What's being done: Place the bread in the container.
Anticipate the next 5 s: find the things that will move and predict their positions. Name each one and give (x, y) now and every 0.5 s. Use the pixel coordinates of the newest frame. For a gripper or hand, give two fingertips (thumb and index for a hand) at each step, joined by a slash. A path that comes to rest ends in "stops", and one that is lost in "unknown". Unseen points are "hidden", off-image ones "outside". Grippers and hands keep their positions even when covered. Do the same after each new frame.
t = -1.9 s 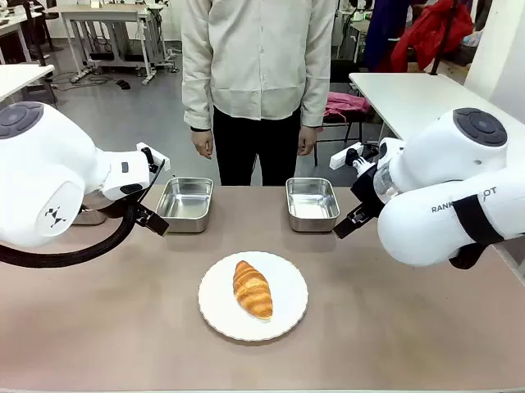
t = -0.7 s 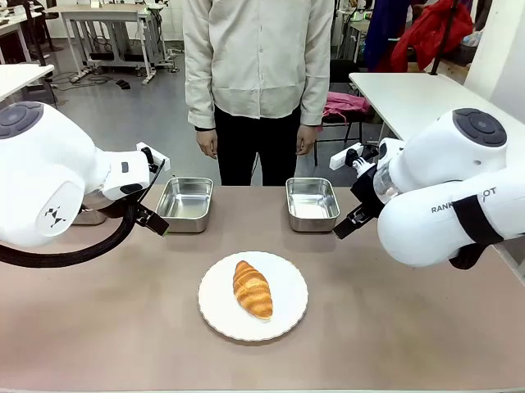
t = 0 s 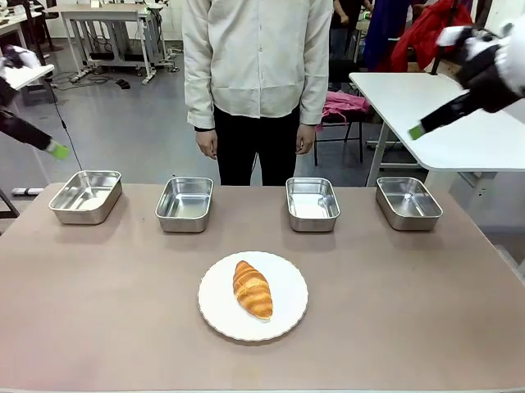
robot's left gripper: (70, 158)/(50, 146) (40, 155)/(27, 140) (33, 144)/(18, 130) outside outside outside stops
robot's right gripper: (434, 127)/(407, 137) (453, 138)/(436, 148) (461, 134)/(444, 142) (500, 117)/(490, 122) (502, 111)/(492, 113) stops

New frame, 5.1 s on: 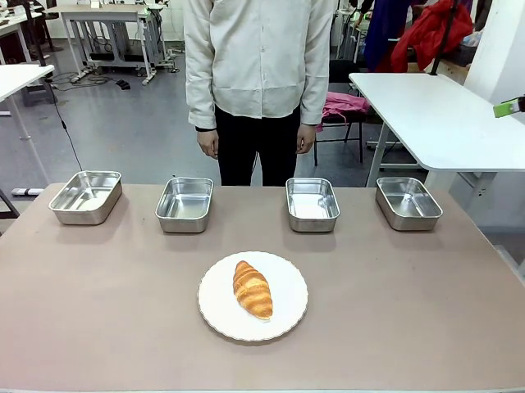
hand on the left: (217, 155)/(217, 159) (216, 155)/(217, 159) (215, 154)/(215, 158) (214, 154)/(214, 159) (214, 155)/(214, 159) (215, 156)/(215, 160) (215, 156)/(216, 160) (215, 156)/(216, 160) (214, 158)/(212, 163) (207, 164)/(196, 171) (203, 172)/(194, 178)
hand on the right: (298, 150)/(297, 154) (298, 150)/(297, 155) (297, 151)/(296, 156) (296, 151)/(295, 156) (297, 151)/(295, 156) (298, 152)/(297, 157) (297, 152)/(297, 157) (297, 152)/(296, 157) (299, 151)/(298, 156) (309, 151)/(307, 156) (325, 154)/(322, 159)

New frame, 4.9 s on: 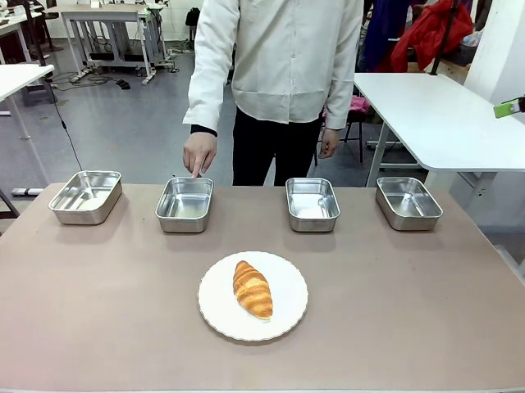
hand on the right: (322, 153)/(320, 158) (334, 157)/(330, 161) (333, 157)/(330, 162) (317, 156)/(314, 160) (305, 151)/(304, 156) stops
robot's left gripper: outside outside outside (4, 101)/outside (125, 97)/(95, 97) (204, 134)/(168, 147) (226, 156)/(189, 169) (238, 169)/(200, 180) (273, 221)/(230, 232) (275, 252)/(232, 265) (280, 276)/(237, 289)

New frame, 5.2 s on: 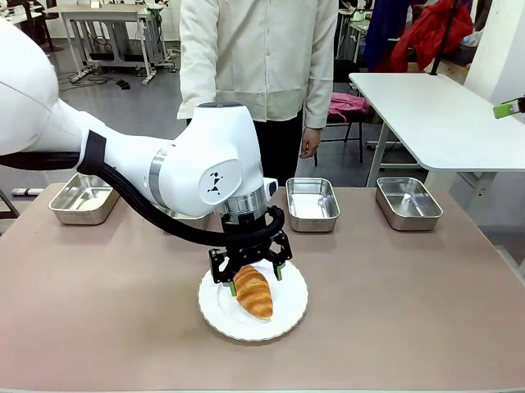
croissant: (253, 290) (252, 289) (251, 288) (251, 287) (254, 283) (234, 250) (209, 220) (191, 206) (172, 192) (179, 191) (188, 199)
robot's left gripper: (279, 281)/(237, 294) (277, 295)/(235, 305) (268, 294)/(234, 302) (263, 290)/(236, 296) (260, 291)/(243, 295) (255, 254)/(237, 258) (190, 206)/(173, 207) (180, 201)/(166, 202) (185, 197)/(172, 196) (196, 190)/(170, 190) (202, 191)/(173, 190)

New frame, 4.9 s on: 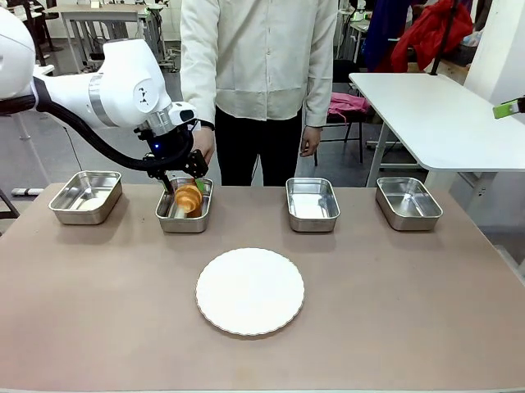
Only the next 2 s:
croissant: (188, 197) (190, 208) stops
hand on the left: (205, 169)/(195, 178) (205, 169)/(195, 178) (209, 162)/(202, 170) (213, 155)/(208, 162) (216, 149)/(213, 156)
robot's left gripper: (201, 191)/(172, 190) (203, 192)/(173, 191) (205, 189)/(175, 189) (198, 177)/(162, 172) (167, 225)/(126, 216)

